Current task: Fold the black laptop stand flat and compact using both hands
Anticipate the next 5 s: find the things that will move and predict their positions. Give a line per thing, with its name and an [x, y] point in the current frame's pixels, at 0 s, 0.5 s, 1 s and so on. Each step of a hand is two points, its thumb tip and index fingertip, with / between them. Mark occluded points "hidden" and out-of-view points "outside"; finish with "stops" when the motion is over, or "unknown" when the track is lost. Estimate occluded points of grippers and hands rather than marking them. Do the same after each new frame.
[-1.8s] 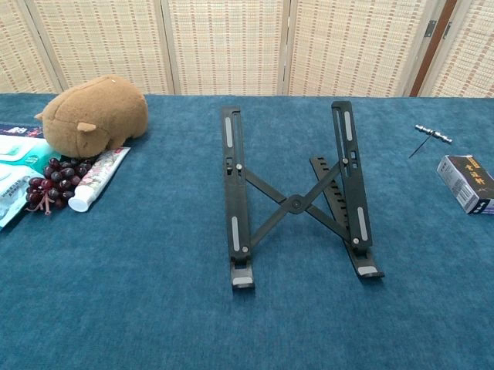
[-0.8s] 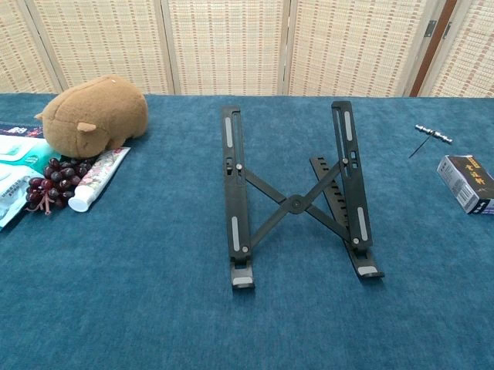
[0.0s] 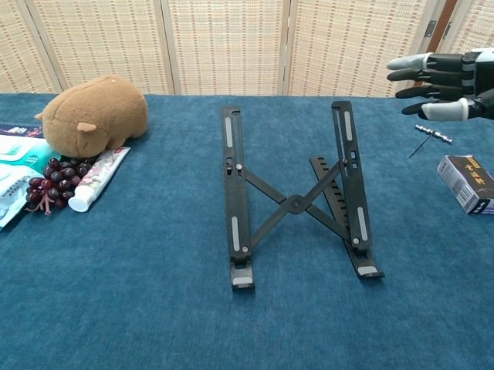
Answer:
black laptop stand: [296, 199] [296, 199] [290, 203] [285, 210] [287, 221] [291, 229] [292, 231] [292, 233] stops
right robot hand: [419, 113]/[387, 66] [366, 110]/[350, 70] [343, 114]/[324, 81] [377, 129]/[328, 83] [459, 173]/[365, 88] [492, 204]/[396, 91] [490, 216]/[392, 91] [458, 244]/[355, 120] [441, 268]/[340, 152] [447, 280]/[346, 169] [476, 199]/[392, 93]

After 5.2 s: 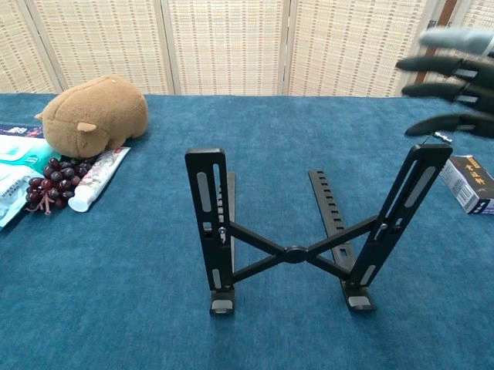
black laptop stand: [296, 233] [296, 233] [296, 233] [296, 233] [296, 233] [296, 235] [296, 236] [296, 235] [296, 235] [294, 230] [287, 226]
left robot hand: outside [18, 273]/[80, 211] [100, 299]/[165, 242] [148, 293]/[205, 242] [160, 303]/[214, 251] [168, 312]/[221, 258] [167, 312]/[219, 256] [143, 258]/[191, 204] [89, 194]/[135, 133] [51, 179]/[102, 117] [50, 184]/[103, 125]
right robot hand: [492, 143]/[420, 38] outside outside outside outside outside outside outside [492, 199]/[403, 81] [430, 178]/[363, 71] [396, 151]/[353, 42]

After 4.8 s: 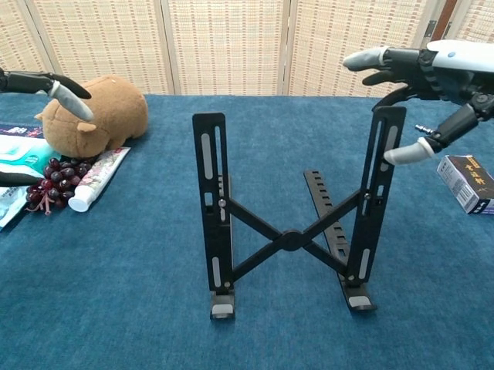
black laptop stand: [290, 220] [282, 235] [280, 238] [280, 238] [280, 238] [280, 238] [280, 238] [281, 237] [280, 237] [277, 237] [272, 236]
left robot hand: [41, 180]/[92, 119] [64, 189]/[119, 134] [124, 204]/[180, 149] [169, 217]/[220, 155] [193, 225]/[239, 159] [206, 227]/[249, 162] [214, 224]/[252, 160] [215, 220]/[250, 158] [215, 220]/[249, 159] [217, 223]/[252, 164] [225, 228]/[261, 172]
right robot hand: [385, 156]/[344, 63] [413, 142]/[366, 11] [440, 187]/[375, 64] [431, 226]/[360, 122] [405, 239]/[338, 148] [389, 246]/[323, 162] [376, 253]/[310, 174] [365, 252]/[302, 174] [359, 251]/[297, 175] [347, 251]/[286, 176] [326, 249]/[266, 170]

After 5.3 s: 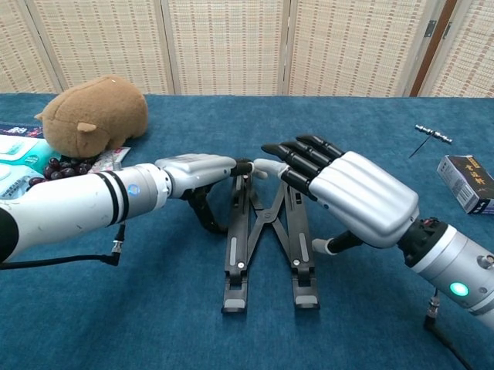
black laptop stand: [268, 235] [266, 235] [267, 237] [267, 237] [267, 237] [267, 237] [265, 237] [257, 234] [254, 234] stops
left robot hand: [229, 231]/[266, 177] [235, 241]/[275, 185] [200, 214]/[239, 149] [147, 180]/[181, 113] [131, 174]/[162, 107] [126, 173]/[155, 106] [125, 174]/[155, 107] [126, 176]/[155, 108] [126, 175]/[156, 107] [115, 168]/[143, 97] [65, 155]/[89, 79]
right robot hand: [313, 244]/[254, 163] [298, 241]/[241, 158] [316, 241]/[259, 151] [342, 253]/[244, 187] [320, 244]/[224, 207] [308, 251]/[217, 219] [298, 249]/[215, 223] [285, 241]/[222, 222] [279, 234]/[228, 218] [317, 221]/[247, 175] [445, 172]/[398, 95]

